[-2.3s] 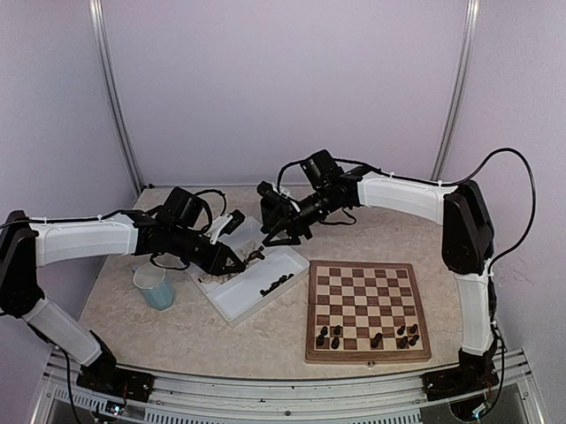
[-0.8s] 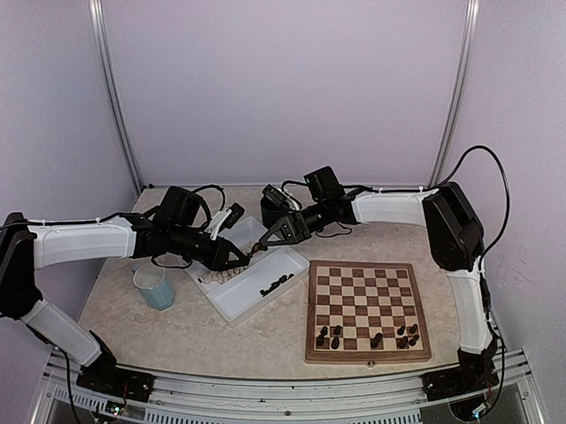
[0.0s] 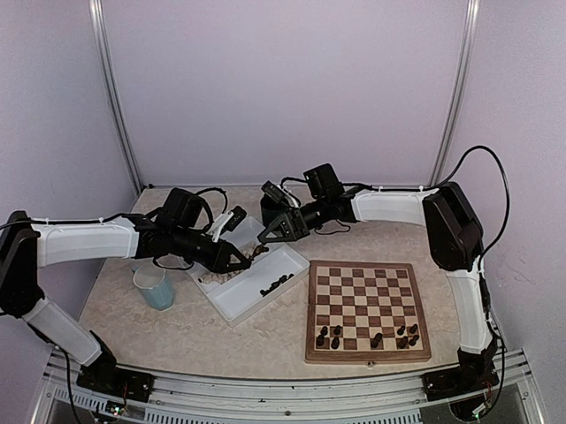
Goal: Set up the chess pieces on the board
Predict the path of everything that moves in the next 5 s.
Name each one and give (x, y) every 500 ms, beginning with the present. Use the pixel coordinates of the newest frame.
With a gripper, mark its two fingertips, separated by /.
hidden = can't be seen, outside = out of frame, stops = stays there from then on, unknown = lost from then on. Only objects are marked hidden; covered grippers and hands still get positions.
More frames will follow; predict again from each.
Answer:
small black pawn: (260, 247) (260, 247) (261, 248) (267, 251) (313, 266) (344, 313) (346, 324) (348, 330) stops
black chess bishop: (255, 254) (255, 254) (248, 256) (242, 259) stops
small black pawn: (264, 250) (264, 250) (262, 270) (260, 286) (250, 280) (253, 281) (258, 284) (256, 283) (255, 282) (257, 283) (259, 285)
robot's left gripper: (247, 264)/(249, 265) (247, 264)/(248, 264) (246, 264)/(247, 264) (235, 267)/(237, 268) (229, 264)/(231, 265) stops
robot's right gripper: (261, 241)/(260, 241) (260, 243)/(259, 242) (257, 242)/(257, 242) (261, 248)/(262, 246) (309, 262)/(309, 259) (343, 311)/(343, 308) (343, 322)/(342, 319) (346, 330)/(345, 327) (346, 333)/(345, 328) (347, 335)/(345, 328) (342, 323)/(338, 311)

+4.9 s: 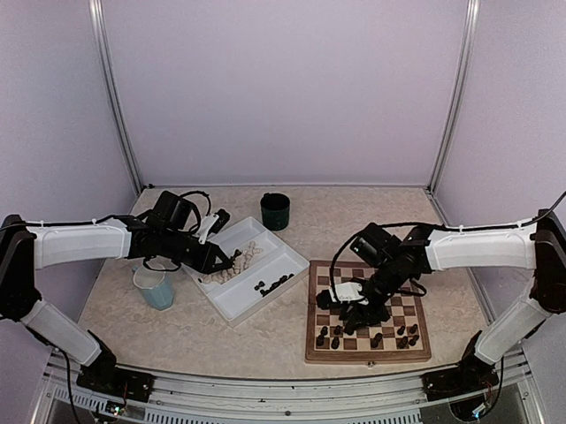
black chess bishop: (235, 255) (256, 264) (270, 276) hidden hidden (326, 234) (328, 234) (331, 235) (333, 274) (342, 305) hidden
robot's left gripper: (228, 264)/(230, 265) (249, 273)/(250, 274) (265, 283)/(266, 283) (267, 288)/(268, 288) (255, 271)/(261, 271) (266, 212)/(277, 219) (321, 230)/(331, 238) (330, 234)/(333, 237) (324, 251)/(327, 254) (349, 308)/(351, 312) (356, 337)/(357, 342)
robot's right gripper: (346, 331)/(342, 319) (300, 256)/(298, 238) (278, 280)/(271, 261) (279, 285)/(275, 275) (286, 286)/(285, 281) (325, 244)/(325, 240) (331, 241)/(330, 237) (332, 243)/(330, 239) (353, 242)/(347, 225) (363, 226)/(365, 210) (364, 225)/(367, 209)

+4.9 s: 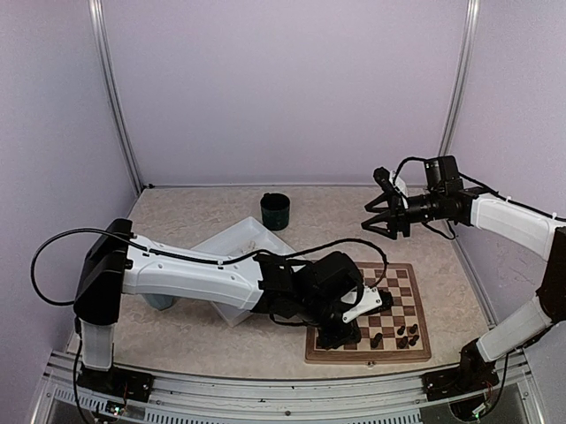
robot's left gripper: (357, 334)/(358, 339) (354, 341)/(355, 345) (353, 343)/(354, 347) (351, 340)/(353, 347) (351, 338)/(354, 348) (339, 302)/(345, 315) (251, 276)/(259, 280) (249, 274)/(257, 277) (248, 283)/(255, 285) (252, 282)/(255, 283) (273, 262)/(276, 263)
robot's right gripper: (364, 225)/(367, 208) (364, 225)/(367, 208) (363, 227)/(366, 210) (363, 227)/(366, 210) (363, 228)/(366, 210) (362, 232)/(364, 215) (362, 233)/(364, 217) (362, 234)/(364, 219) (361, 235)/(363, 221) (360, 237)/(361, 223) (318, 264)/(313, 242)

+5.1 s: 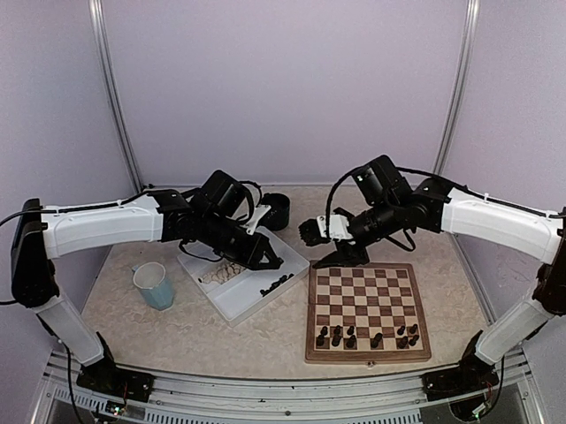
small black pawn: (280, 261) hidden hidden hidden (324, 250) (331, 250) (342, 241) hidden hidden hidden (363, 332)
robot's left gripper: (276, 265)/(278, 266) (291, 278)/(293, 278) (296, 277)/(298, 277) (289, 279)/(295, 279) (295, 249)/(305, 259) (333, 237)/(341, 246) (340, 238)/(342, 241) (351, 248)/(354, 251) (372, 312)/(374, 315) (369, 327)/(370, 331) (365, 329)/(367, 334)
robot's right gripper: (314, 268)/(309, 246) (303, 281)/(298, 261) (296, 284)/(291, 271) (302, 281)/(301, 275) (325, 255)/(324, 250) (329, 256)/(327, 252) (334, 263)/(327, 247) (375, 235)/(376, 215) (380, 229)/(387, 210) stops

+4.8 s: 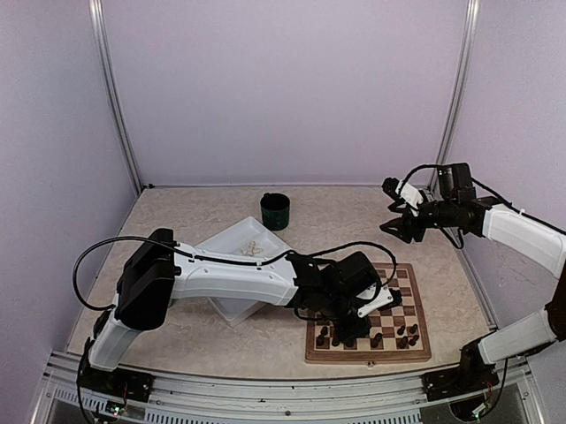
tall black chess piece: hidden hidden hidden hidden (279, 281) (279, 281) (277, 278) (273, 261) (291, 238) (296, 235) (295, 235)
robot's left gripper: (365, 330)/(367, 334) (365, 327)/(367, 334) (363, 317)/(367, 326) (267, 242)/(276, 249) (253, 273)/(260, 277) (272, 282)/(280, 287) (269, 282)/(273, 284) (264, 266)/(268, 269) (286, 241)/(290, 244) (292, 240)/(295, 243) (287, 236)/(295, 243)
robot's right gripper: (382, 227)/(390, 209) (381, 228)/(389, 209) (380, 222)/(388, 203) (377, 187)/(383, 171) (373, 214)/(377, 201) (371, 219)/(375, 206) (370, 220)/(374, 208) (356, 210)/(360, 200) (303, 224)/(304, 222) (296, 229)/(295, 228) (296, 228)/(296, 228)

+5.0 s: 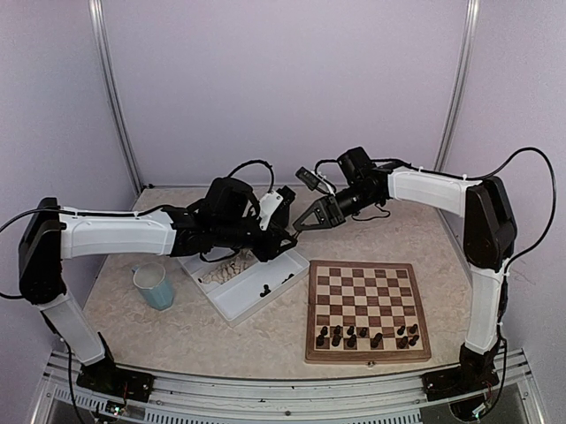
tall black chess piece: (295, 235) (318, 229) (361, 272) (365, 311) (367, 332) (366, 336) (365, 340) stops
robot's left gripper: (287, 236)/(295, 243) (252, 196)/(278, 214) (245, 186)/(275, 196) (192, 173)/(227, 175) (197, 176)/(231, 182) (203, 176)/(237, 185) (207, 180)/(241, 191) (210, 184)/(243, 196) (211, 183)/(245, 195) (216, 185)/(246, 196) (240, 243)/(257, 250)
robot's right gripper: (296, 228)/(295, 228) (318, 221)/(318, 219) (362, 269)/(361, 265) (366, 323)/(364, 319) (366, 334)/(364, 329) (363, 340)/(361, 336) (361, 340)/(359, 336) (361, 343)/(359, 339) (362, 345)/(359, 337) (356, 335)/(352, 322) (346, 279)/(345, 265)

